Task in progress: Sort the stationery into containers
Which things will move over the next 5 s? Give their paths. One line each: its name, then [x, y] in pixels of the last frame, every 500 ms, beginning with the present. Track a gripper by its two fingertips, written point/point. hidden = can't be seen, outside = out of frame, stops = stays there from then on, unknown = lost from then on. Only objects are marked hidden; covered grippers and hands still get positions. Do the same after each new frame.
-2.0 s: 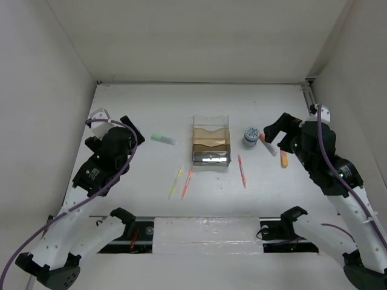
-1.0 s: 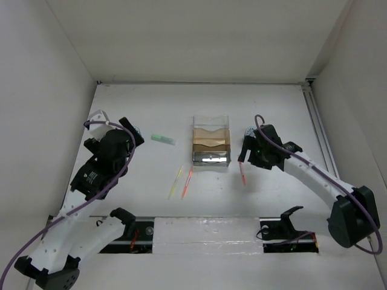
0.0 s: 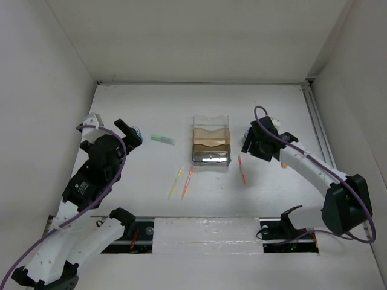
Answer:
pink-red pen: [241, 169] [242, 171] [242, 171] [241, 170] [238, 165] [234, 150] [226, 134] [222, 134] [216, 146] [212, 153] [210, 155]
robot's right gripper: [244, 151]/[259, 157] [235, 167]/[250, 170] [237, 174]/[248, 176] [240, 175]/[241, 176] [239, 177]/[241, 177] [235, 150]/[237, 151] [224, 135]/[225, 135] [226, 138]/[227, 136] [221, 145]/[221, 144] [218, 153]/[219, 152] [216, 153]/[216, 151]

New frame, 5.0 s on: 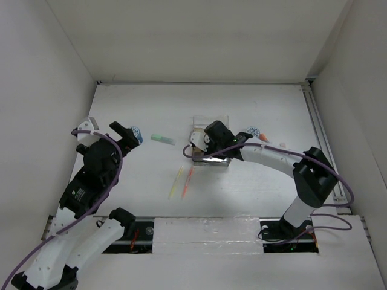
yellow pen: [176, 182] [176, 182] [176, 182] [176, 182] [176, 182] [176, 182] [176, 182] [176, 182] [173, 183] [173, 167] [190, 133]
orange pen: [187, 182] [187, 182] [187, 182] [187, 182] [187, 182] [187, 182] [187, 182] [187, 182] [193, 182] [196, 182] [196, 182]
robot's left gripper: [108, 142]/[130, 129] [108, 143]/[130, 129] [108, 143]/[130, 129] [120, 146]/[143, 134] [148, 155]/[171, 152] [166, 171]/[185, 172] [169, 177]/[185, 178] [172, 179]/[179, 179] [176, 179]/[177, 179] [176, 149]/[177, 149] [194, 126]/[195, 127]
robot's right gripper: [216, 153]/[216, 151] [217, 153]/[218, 151] [216, 155]/[218, 150] [204, 132]/[220, 115] [214, 130]/[236, 126] [232, 140]/[250, 135] [232, 146]/[248, 139] [230, 151]/[244, 142] [232, 151]/[246, 141] [235, 148]/[249, 140] [261, 132]/[277, 131]

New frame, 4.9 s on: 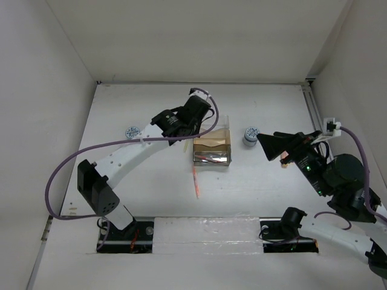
yellow pen: [188, 134] [204, 126] [209, 145] [209, 147] [210, 149] [211, 153] [210, 156] stops
robot's left gripper: [191, 128]/[192, 129] [210, 121]/[211, 121] [215, 142]/[215, 143] [215, 144]/[216, 145] [216, 146]/[217, 147] [216, 149]/[216, 150] [213, 145]/[218, 158] [205, 115]/[221, 133] [180, 148]/[203, 144] [179, 182]/[200, 177] [181, 185]/[198, 182]
robot's right gripper: [257, 133]/[273, 132] [263, 132]/[279, 132] [272, 132]/[288, 133] [272, 132]/[288, 133] [272, 133]/[289, 133] [275, 133]/[291, 134] [274, 134]/[290, 135] [274, 134]/[290, 135] [273, 135]/[289, 135] stops

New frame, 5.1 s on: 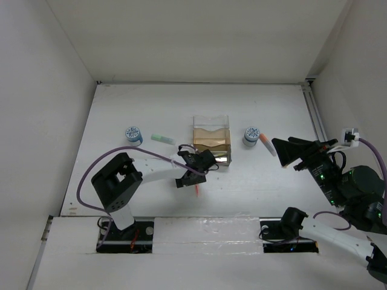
orange pen: [196, 182] [187, 182] [185, 152] [199, 147] [208, 147] [207, 155] [208, 157] [211, 159] stops
robot's left gripper: [184, 184]/[197, 181] [187, 182]/[188, 182] [184, 153]/[185, 153] [207, 139]/[208, 140] [215, 143]/[215, 143] [213, 151]/[213, 152] [212, 153]/[212, 154] [211, 149]/[213, 155] [179, 100]/[203, 107] [151, 128]/[173, 124] [143, 129]/[165, 123]
robot's right gripper: [273, 137]/[288, 136] [274, 138]/[289, 137] [275, 138]/[289, 137] [277, 139]/[292, 137] [279, 138]/[293, 137] [279, 139]/[293, 137] [279, 139]/[293, 137] [277, 138]/[292, 137] [254, 134]/[272, 136] [252, 121]/[271, 129] [263, 125]/[279, 138]

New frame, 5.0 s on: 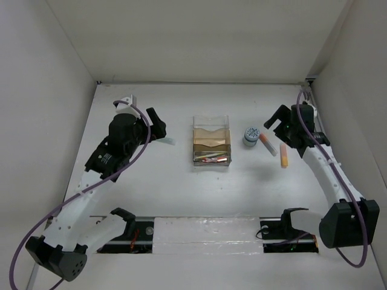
yellow-orange highlighter: [284, 155] [284, 155] [284, 155] [284, 155] [286, 155] [291, 139] [252, 117] [224, 120] [208, 127] hidden [209, 143]
robot's left gripper: [142, 129]/[164, 123] [138, 130]/[161, 124] [141, 130]/[164, 126] [141, 130]/[164, 127] [143, 130]/[165, 127] [142, 130]/[165, 127] [135, 129]/[159, 124] [126, 130]/[150, 122] [126, 130]/[149, 122] [128, 131]/[151, 123] [129, 131]/[153, 124]
robot's right gripper: [266, 124]/[282, 136] [277, 132]/[293, 145] [279, 147]/[294, 158] [279, 154]/[292, 163] [283, 157]/[287, 160] [287, 146]/[291, 149] [252, 111]/[256, 114] [205, 120]/[207, 125] [209, 128]/[211, 133] [209, 133]/[211, 138] [208, 136]/[210, 140]

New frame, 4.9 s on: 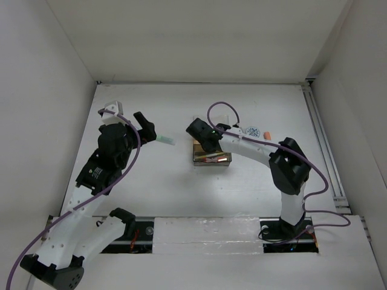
grey highlighter with orange cap: [269, 144] [269, 144] [269, 144] [269, 144] [269, 144] [269, 144] [270, 143] [273, 138] [269, 119] [210, 115] hidden
robot's right gripper: [209, 136]/[211, 141] [208, 136]/[210, 140] [208, 130]/[214, 144] [267, 85]/[275, 103] [271, 123]/[286, 134] [267, 137]/[283, 144] [267, 143]/[279, 147] [270, 144]/[275, 145] [274, 112]/[278, 115] [204, 118]/[208, 121] [205, 124]/[207, 128]

